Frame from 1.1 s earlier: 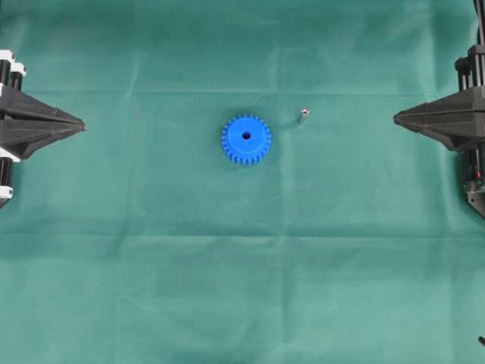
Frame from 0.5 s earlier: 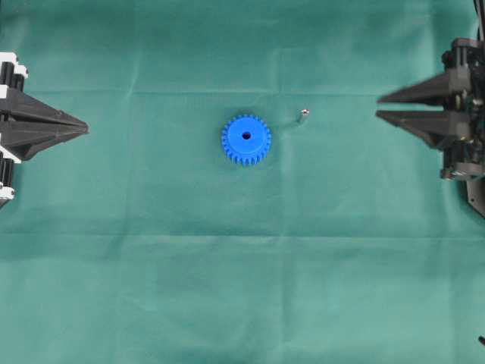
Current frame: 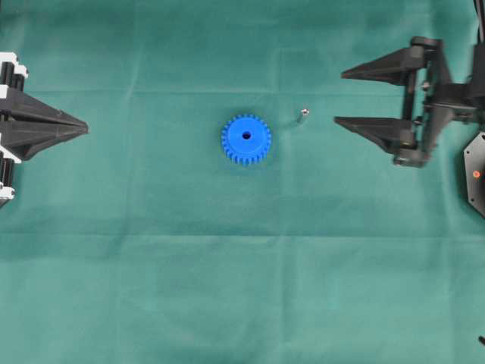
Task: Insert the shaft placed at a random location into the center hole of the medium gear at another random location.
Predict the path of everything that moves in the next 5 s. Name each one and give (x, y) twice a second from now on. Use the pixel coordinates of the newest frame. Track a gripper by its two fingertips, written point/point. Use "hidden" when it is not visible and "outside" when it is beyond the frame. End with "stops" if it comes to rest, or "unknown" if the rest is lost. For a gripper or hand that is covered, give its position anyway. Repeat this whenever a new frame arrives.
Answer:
small metal shaft: (303, 117) (303, 117) (303, 117) (303, 117) (301, 114) (301, 108) (301, 104) (283, 114) (248, 125) (245, 128) (245, 130)
robot's right gripper: (331, 121)/(338, 69) (302, 122)/(311, 79) (295, 129)/(305, 91) (296, 123)/(302, 101) (297, 114)/(299, 109) (295, 102)/(297, 96) (296, 98)/(298, 92) (276, 109)/(278, 103) (241, 120)/(242, 114) (235, 124)/(236, 117) (236, 129)/(237, 122)

